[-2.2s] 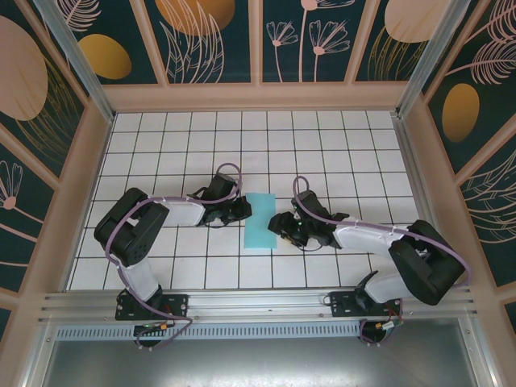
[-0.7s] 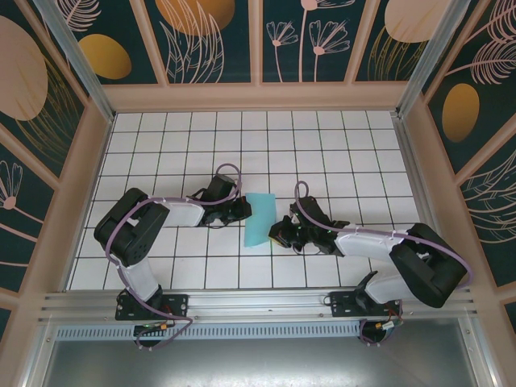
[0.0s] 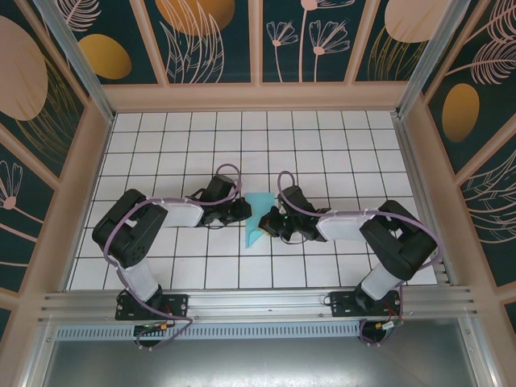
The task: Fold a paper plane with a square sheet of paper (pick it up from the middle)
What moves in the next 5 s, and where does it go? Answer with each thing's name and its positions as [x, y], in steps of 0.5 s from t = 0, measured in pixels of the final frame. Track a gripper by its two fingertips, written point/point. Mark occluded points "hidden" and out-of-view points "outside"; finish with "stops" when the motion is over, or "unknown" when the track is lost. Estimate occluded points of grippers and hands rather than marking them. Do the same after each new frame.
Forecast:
robot's left gripper: [249, 213]/[251, 212] [251, 205]/[252, 205] [250, 207]/[251, 206] [250, 207]/[250, 206] [250, 207]/[250, 207] [250, 207]/[251, 207] [250, 207]/[251, 207] [250, 207]/[251, 206] [250, 207]/[251, 206] [229, 197]/[237, 194] [228, 205]/[232, 203]
robot's right gripper: [260, 226]/[260, 226] [260, 225]/[260, 225] [258, 222]/[258, 222] [257, 221]/[257, 221] [256, 222]/[256, 222] [255, 223]/[255, 223] [255, 224]/[255, 224] [255, 223]/[255, 223] [255, 224]/[255, 224] [248, 220]/[255, 224] [252, 223]/[255, 224]

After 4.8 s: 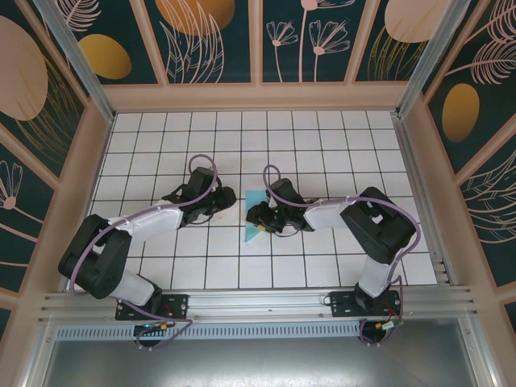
robot's left gripper: [225, 200]/[233, 197] [236, 215]/[237, 215] [250, 230]/[251, 230] [250, 235]/[251, 235] [249, 236]/[249, 236] [248, 237]/[249, 237] [248, 237]/[249, 237] [248, 237]/[249, 237] [248, 237]/[249, 237] [257, 226]/[257, 226] [258, 226]/[258, 226]
robot's right gripper: [248, 220]/[255, 224] [255, 224]/[255, 224] [255, 224]/[255, 224] [255, 224]/[255, 224] [255, 224]/[255, 224] [254, 224]/[255, 224] [258, 219]/[260, 220] [266, 217]/[267, 217] [271, 218]/[271, 218] [271, 218]/[271, 218] [267, 215]/[269, 216]

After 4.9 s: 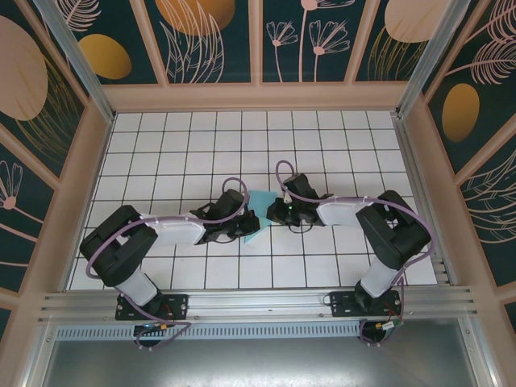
robot's left gripper: [258, 226]/[259, 226] [256, 226]/[257, 226] [254, 227]/[255, 227] [255, 226]/[256, 226] [257, 231]/[258, 231] [252, 234]/[252, 234] [251, 234]/[252, 233] [251, 234]/[251, 234] [249, 233]/[250, 233] [248, 233]/[249, 233] [256, 229]/[256, 229]
robot's right gripper: [268, 216]/[270, 217] [263, 218]/[265, 219] [261, 223]/[263, 223] [261, 224]/[263, 224] [262, 223]/[263, 224] [261, 223]/[263, 224] [257, 224]/[258, 224] [270, 214]/[270, 214] [269, 210]/[269, 210] [260, 223]/[260, 223] [260, 223]/[260, 223]

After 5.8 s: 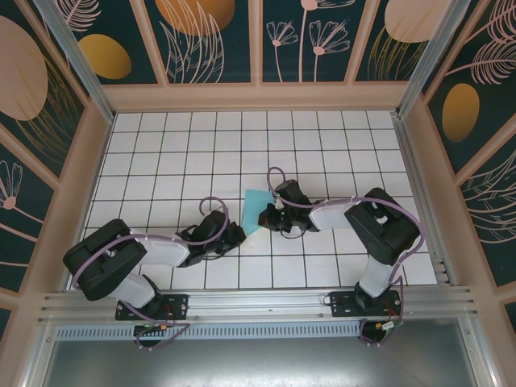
robot's left gripper: [243, 236]/[244, 236] [240, 230]/[241, 230] [244, 234]/[244, 234] [244, 234]/[245, 234] [245, 234]/[245, 234] [247, 229]/[250, 228] [252, 215]/[253, 215] [245, 220]/[246, 219] [245, 220]/[246, 220] [245, 220]/[246, 220] [242, 215]/[248, 214]
robot's right gripper: [260, 223]/[260, 223] [260, 223]/[260, 223] [259, 223]/[259, 223] [251, 227]/[251, 227] [260, 220]/[260, 220] [281, 199]/[287, 203] [273, 208]/[282, 214] [267, 213]/[275, 219] [264, 212]/[272, 218] [261, 211]/[267, 215] [265, 215]/[265, 215]

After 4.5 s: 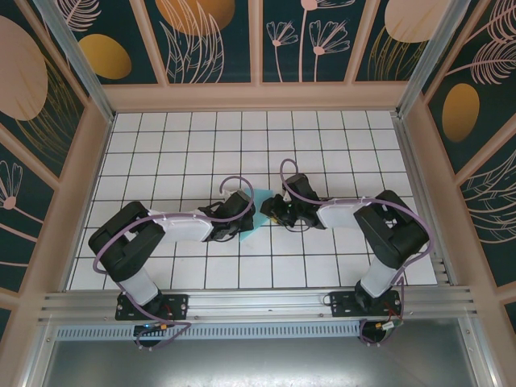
turquoise paper sheet: [256, 210] [258, 210] [276, 201] [277, 201] [276, 201] [275, 201] [274, 203] [271, 207] stops
robot's left gripper: [245, 220]/[246, 219] [242, 216]/[248, 215] [237, 195]/[258, 196] [249, 202]/[266, 213] [258, 207]/[270, 218] [264, 210]/[269, 215] [265, 212]/[267, 214] [262, 215]/[263, 216] stops
robot's right gripper: [261, 211]/[267, 215] [264, 215]/[264, 215] [278, 203]/[278, 203] [278, 200]/[278, 200] [277, 205]/[277, 205] [273, 203]/[276, 207] [282, 191]/[290, 203] [284, 202]/[291, 209] [270, 203]/[277, 209] stops

